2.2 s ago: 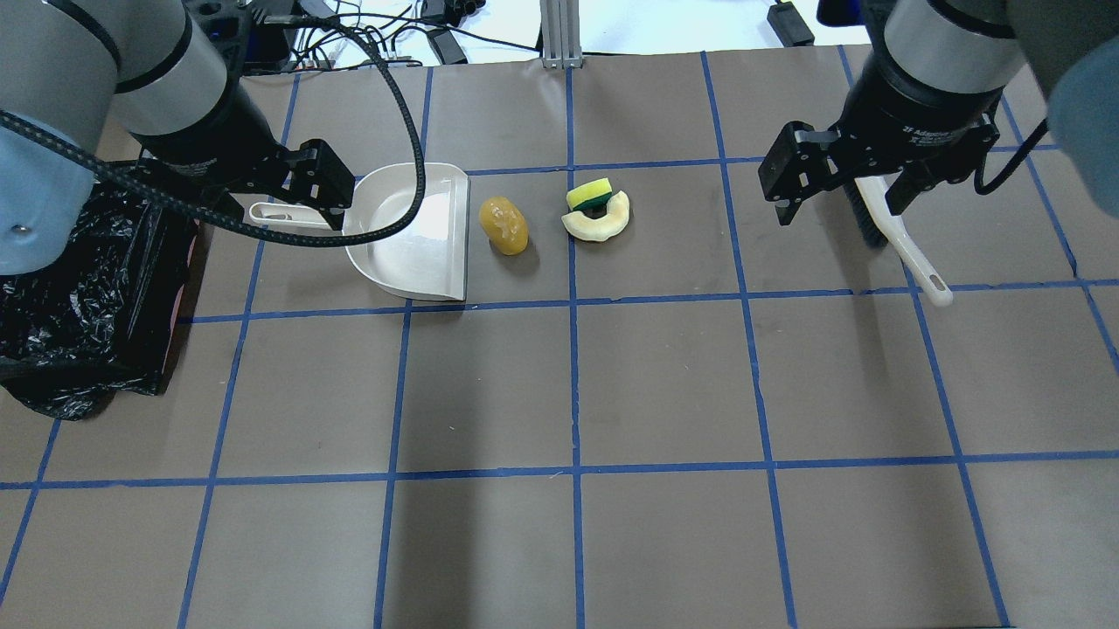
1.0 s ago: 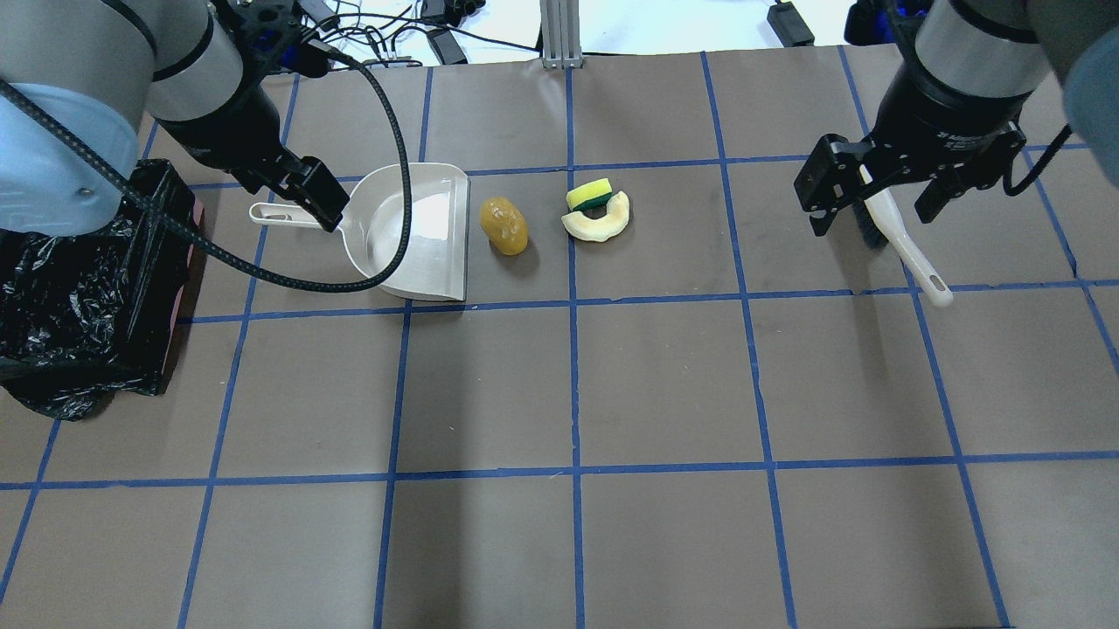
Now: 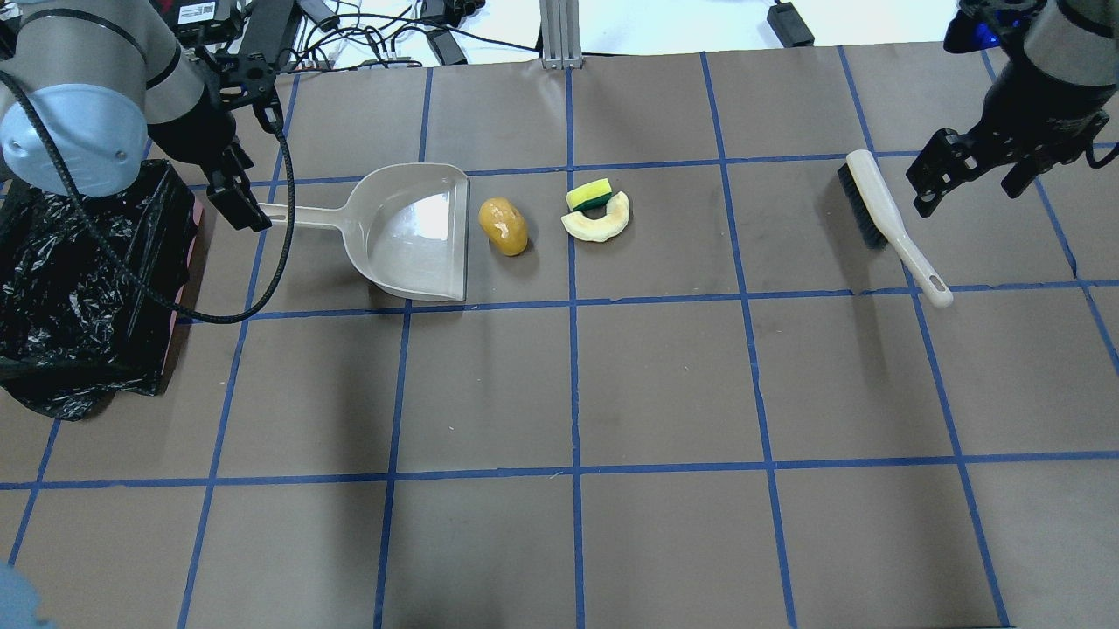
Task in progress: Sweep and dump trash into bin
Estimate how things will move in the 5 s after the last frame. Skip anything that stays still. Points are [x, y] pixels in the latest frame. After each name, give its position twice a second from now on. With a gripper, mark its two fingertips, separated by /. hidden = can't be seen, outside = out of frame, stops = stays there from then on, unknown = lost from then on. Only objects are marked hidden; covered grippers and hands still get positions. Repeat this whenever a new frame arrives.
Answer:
white hand brush with black bristles: [888, 220] [888, 220] [888, 220] [888, 220] [888, 220] [888, 220] [888, 220] [883, 214] [863, 197] [809, 181] [739, 182]
robot's left gripper: [259, 172]/[267, 226] [281, 172]/[278, 223] [289, 176]/[285, 226] [287, 178]/[282, 228] [291, 190]/[286, 238] [296, 198]/[291, 245] [300, 209]/[297, 243] [301, 215]/[300, 233] [302, 213]/[301, 231] stops
robot's right gripper: [918, 214]/[995, 198] [899, 239]/[967, 228] [886, 256]/[951, 245] [890, 266]/[953, 257] [888, 277]/[942, 271] [892, 278]/[935, 273] [898, 278]/[929, 275] [905, 275]/[922, 273] [874, 252]/[892, 252] [791, 235]/[809, 234] [726, 246]/[744, 244]

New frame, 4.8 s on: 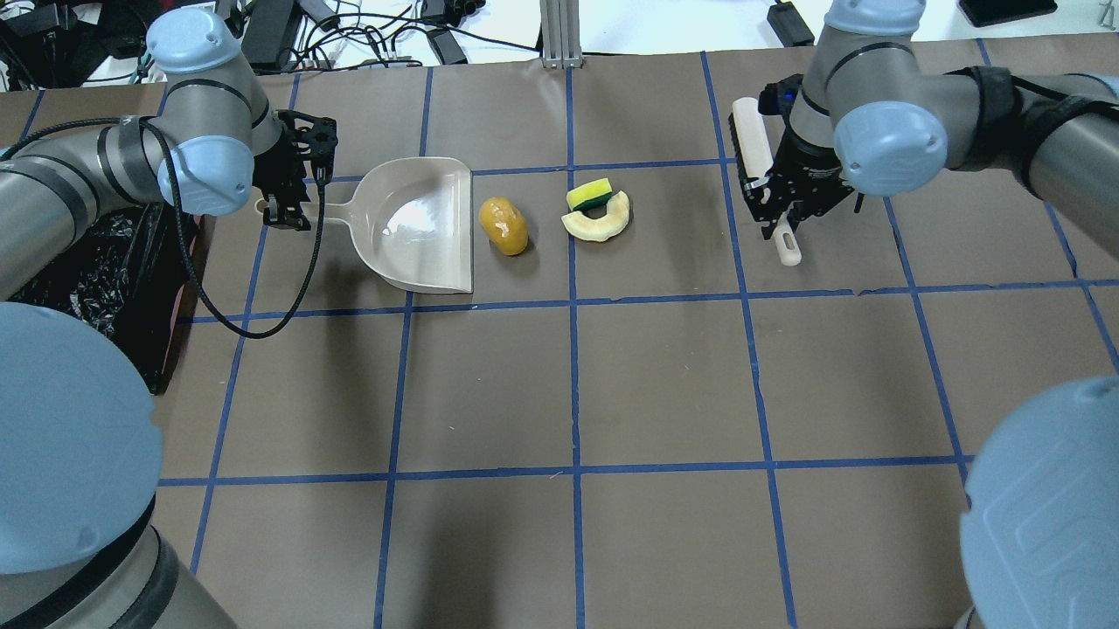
white hand brush with black bristles: [761, 175] [705, 194] [668, 203] [647, 209] [612, 215] [562, 217] [515, 226] [477, 233] [442, 238] [415, 242] [420, 235]
yellow-brown potato: [504, 225] [504, 225] [504, 225] [504, 225] [502, 226] [488, 228] [461, 220] [435, 219] [409, 224] [388, 227] [390, 225]
yellow and green sponge: [589, 194] [589, 194] [589, 194] [589, 194] [563, 197] [521, 192] hidden hidden hidden hidden hidden
pale curved bread piece: [598, 220] [598, 220] [598, 220] [596, 220] [570, 227] [526, 240] [481, 253] hidden hidden hidden hidden
robot's right gripper: [743, 238]/[760, 237] [705, 252]/[723, 252] [669, 258]/[686, 259] [640, 269]/[657, 270] [607, 275]/[624, 277] [558, 277]/[575, 279] [512, 288]/[530, 290] [474, 300]/[491, 303] [438, 300]/[455, 304] [400, 301]/[418, 306] [410, 296]/[428, 300]

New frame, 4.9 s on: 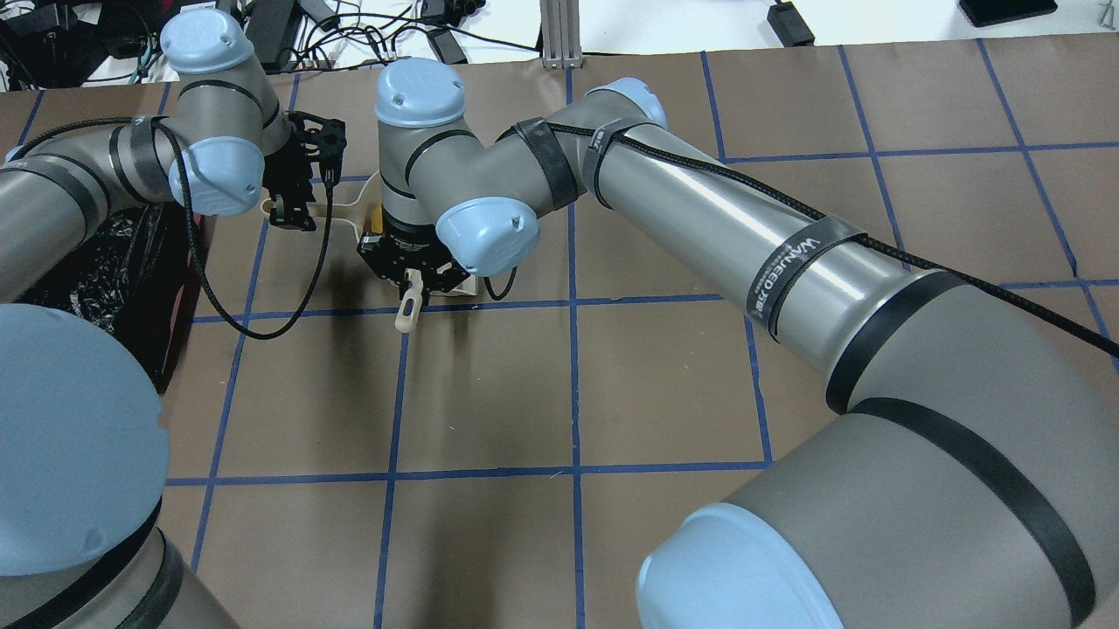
beige dustpan: [404, 225] [402, 224] [398, 217] [392, 200] [323, 173] [242, 176] [154, 197] [60, 230] [14, 248] [12, 245] [17, 237]
white hand brush with black bristles: [416, 236] [451, 223] [516, 185] [724, 136] [849, 158] [880, 181] [893, 197] [898, 206] [900, 212] [900, 215] [902, 233]
yellow-brown potato: [390, 225] [393, 222] [391, 216] [385, 201] [312, 178] [229, 180] [139, 196] [42, 222] hidden [2, 241] [25, 253]
yellow and green sponge: hidden [418, 190] [415, 184] [404, 168] [334, 141] [255, 142] [165, 161] [66, 194] [20, 214] [19, 215] [49, 215]
pale curved bread piece: hidden [418, 253] [417, 247] [411, 233] [341, 206] [260, 210] [164, 231] [55, 263] [4, 278] [5, 288] [26, 310]
robot's left gripper: [312, 212]/[310, 230] [310, 210]/[308, 228] [306, 203]/[304, 221] [288, 197]/[287, 215] [220, 180]/[219, 199] [88, 181]/[85, 201] outside outside outside outside outside
robot's right gripper: [407, 296]/[425, 300] [441, 293]/[459, 297] [564, 234]/[583, 237] [752, 203]/[774, 204] [861, 218]/[881, 219] [903, 249]/[923, 248] [913, 260]/[931, 258] [915, 264]/[934, 263] [914, 269]/[932, 268] stops

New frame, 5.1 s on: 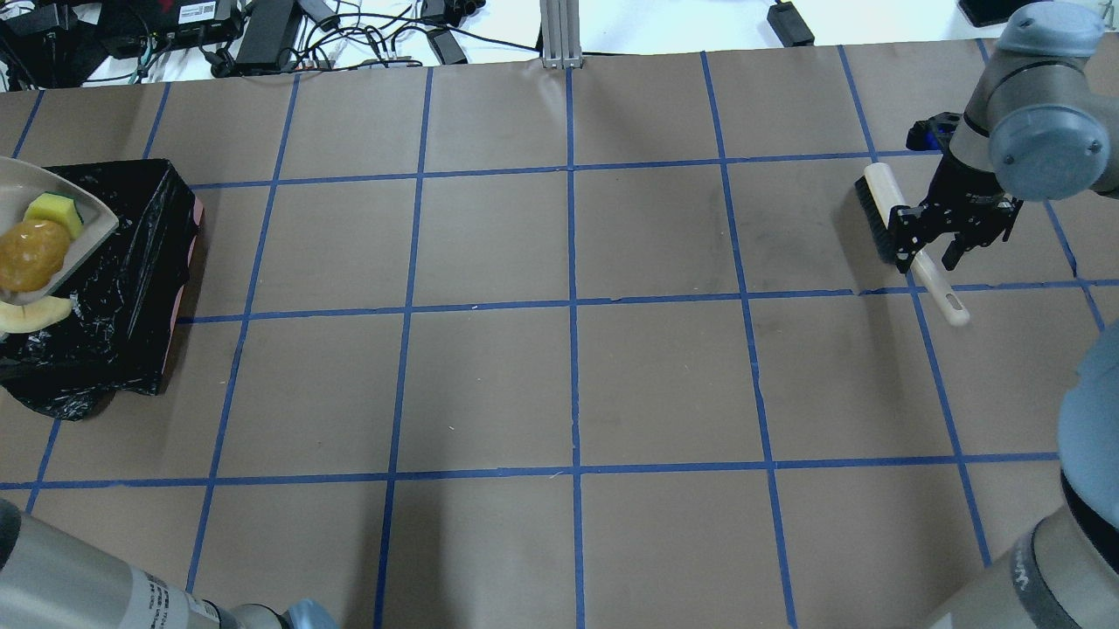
beige dustpan: [17, 236] [16, 238] [13, 232] [11, 219] [11, 205] [10, 200] [10, 203] [9, 194] [6, 182] [8, 189] [21, 201]
yellow-brown potato: [30, 255] [68, 295] [83, 309] stops
yellow and green sponge: [54, 215] [52, 225] [45, 225] [33, 217] [18, 208] [11, 207] [14, 213] [17, 212] [65, 228] [110, 246] [110, 246]
pale curved bread piece: [30, 314] [74, 329] [91, 334] stops
robot's right gripper: [905, 268]/[943, 266] [915, 241]/[986, 235] [943, 190]/[1025, 181] [919, 150]/[1008, 136] [871, 155]/[960, 140] [833, 167]/[920, 148] [826, 175]/[912, 155] [775, 192]/[860, 165] [767, 201]/[853, 176] [773, 194]/[866, 178] [765, 195]/[857, 181]

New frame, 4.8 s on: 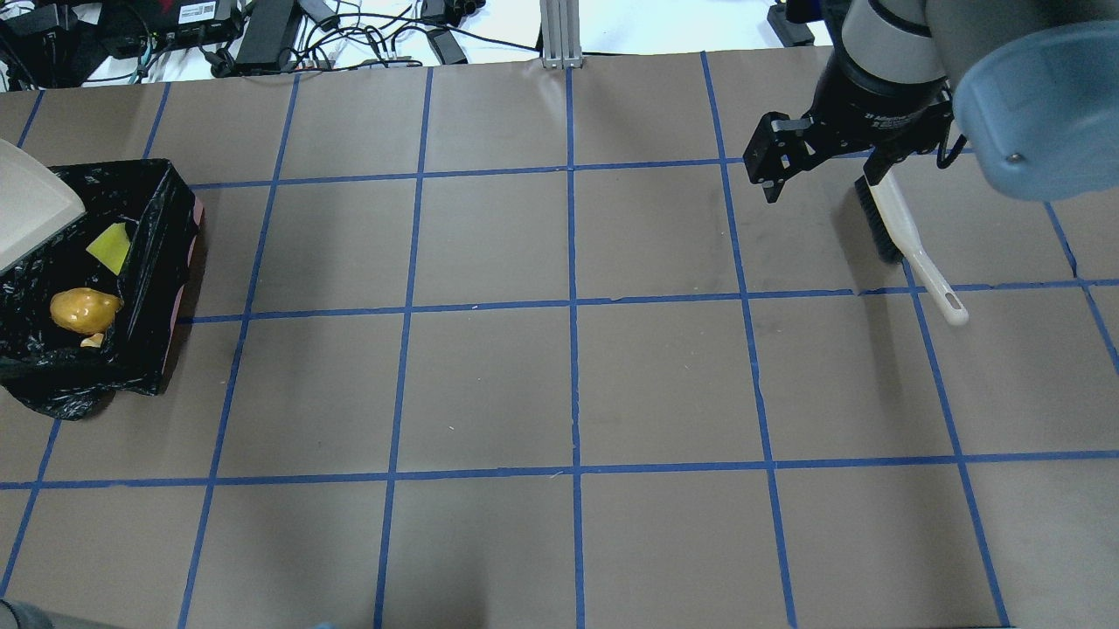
beige dustpan: [11, 201] [37, 202] [105, 196] [249, 178] [351, 174] [383, 190] [399, 210] [400, 217] [396, 220] stops
robot's left gripper: outside outside [11, 116]/outside [154, 141]/[148, 164] [246, 168]/[245, 187] [284, 186]/[283, 203] [305, 189]/[301, 207] [305, 188]/[299, 206] [301, 189]/[296, 207] [301, 171]/[293, 205] [274, 130]/[271, 178]
robot's right gripper: [771, 194]/[864, 179] [751, 200]/[840, 188] [754, 205]/[843, 196] [762, 217]/[851, 209] stops

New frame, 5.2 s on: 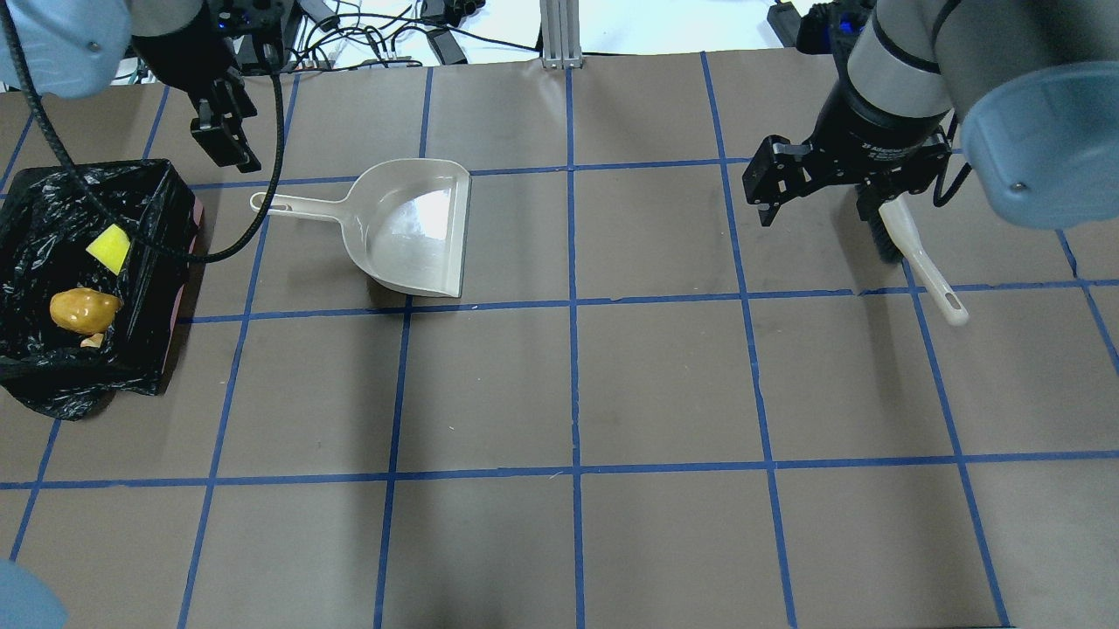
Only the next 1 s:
robot's left gripper: [249, 120]/[253, 170] [220, 119]/[256, 165] [238, 142]/[310, 163]

